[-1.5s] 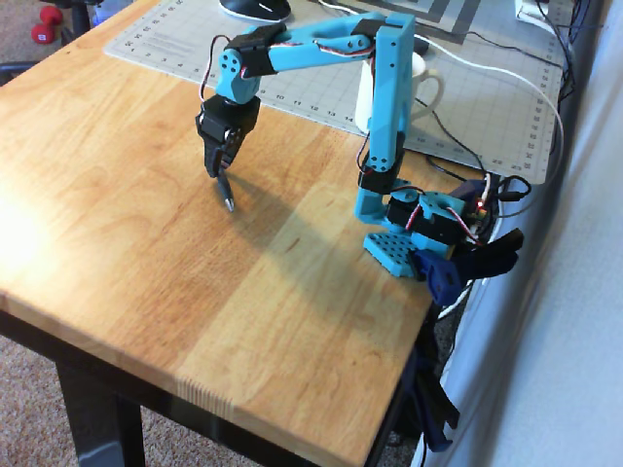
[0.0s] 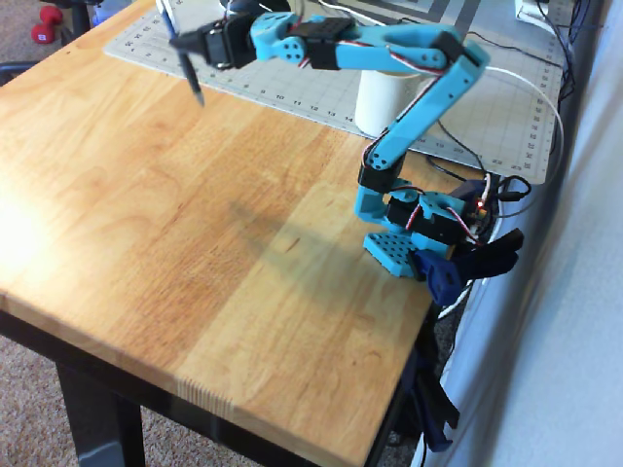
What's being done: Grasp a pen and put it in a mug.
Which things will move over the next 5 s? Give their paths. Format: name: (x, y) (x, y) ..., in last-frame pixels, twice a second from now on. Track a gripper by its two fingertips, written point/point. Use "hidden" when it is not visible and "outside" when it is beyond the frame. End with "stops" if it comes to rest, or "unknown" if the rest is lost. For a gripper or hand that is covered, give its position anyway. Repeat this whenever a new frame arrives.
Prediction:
dark blue and silver pen: (181, 52) hidden hidden hidden hidden hidden hidden hidden hidden (386, 68) (386, 68)
black robot gripper: (171, 41)/(174, 46) outside outside outside outside outside outside outside outside (205, 87)/(207, 92) (242, 150)/(246, 154)

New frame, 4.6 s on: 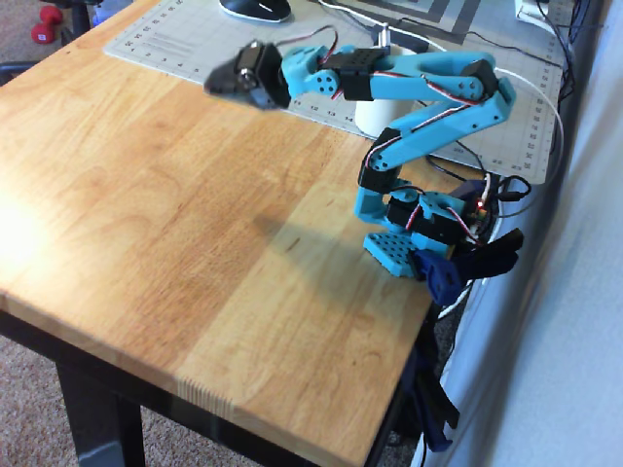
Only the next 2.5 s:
black robot gripper: (205, 87)/(207, 92) (250, 153)/(254, 157) (282, 168)/(286, 171) (288, 178)/(291, 182) (290, 188)/(294, 193) (290, 190)/(294, 195)

